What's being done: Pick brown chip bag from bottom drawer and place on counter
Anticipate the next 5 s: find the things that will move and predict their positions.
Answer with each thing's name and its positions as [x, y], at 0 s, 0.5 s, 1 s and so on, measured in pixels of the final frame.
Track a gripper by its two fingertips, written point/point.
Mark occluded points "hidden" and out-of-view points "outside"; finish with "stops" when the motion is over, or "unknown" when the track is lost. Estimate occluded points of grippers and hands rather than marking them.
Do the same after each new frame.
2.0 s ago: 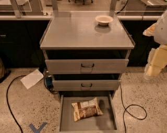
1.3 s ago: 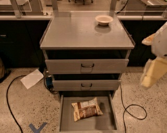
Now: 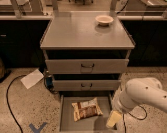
robot gripper with yellow fingers: [109, 126]/[115, 100] [107, 126]/[114, 98] [102, 127]/[111, 98] [92, 125]/[103, 100] [88, 124]/[98, 103] [87, 127]/[97, 106] [85, 127]/[95, 107] [81, 121]/[91, 104] [81, 115]/[91, 100] [82, 111]/[92, 97] [81, 111]/[92, 98]

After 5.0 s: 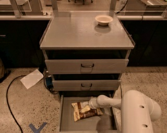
brown chip bag: [87, 110] [87, 110] [85, 111] [84, 111] [84, 112] [84, 111] [85, 110] [83, 106] [84, 99] [83, 99] [82, 94]
robot gripper with yellow fingers: [81, 111]/[92, 98] [82, 114]/[92, 100] [83, 113]/[91, 102] [84, 111]/[89, 104] [84, 110]/[88, 104] [85, 109]/[88, 105] [86, 108]/[89, 104] [86, 105]/[88, 100] [88, 98]/[90, 94] [88, 98]/[90, 93] [86, 92]/[88, 88]

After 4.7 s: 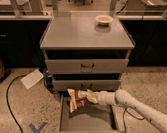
brown chip bag: [83, 99] [81, 91] [81, 83] [80, 75] [80, 66] [79, 48] [78, 30] [79, 30] [85, 29] [92, 26] [92, 24]
robot gripper with yellow fingers: [87, 98]/[89, 93] [86, 89]/[88, 85] [85, 81]/[87, 76] [85, 71]/[87, 67] [84, 62]/[87, 57] [84, 43]/[87, 38] [83, 23]/[87, 19] [84, 24]/[87, 19] [89, 23]/[92, 19] [95, 20]/[98, 16] [95, 19]/[98, 15]

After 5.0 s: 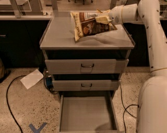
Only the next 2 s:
brown chip bag: [92, 24] [93, 28] stops
robot gripper with yellow fingers: [95, 19]/[98, 15] [96, 23]/[99, 19] [95, 25]/[99, 20] [95, 26]/[99, 19] [93, 28]/[100, 16]

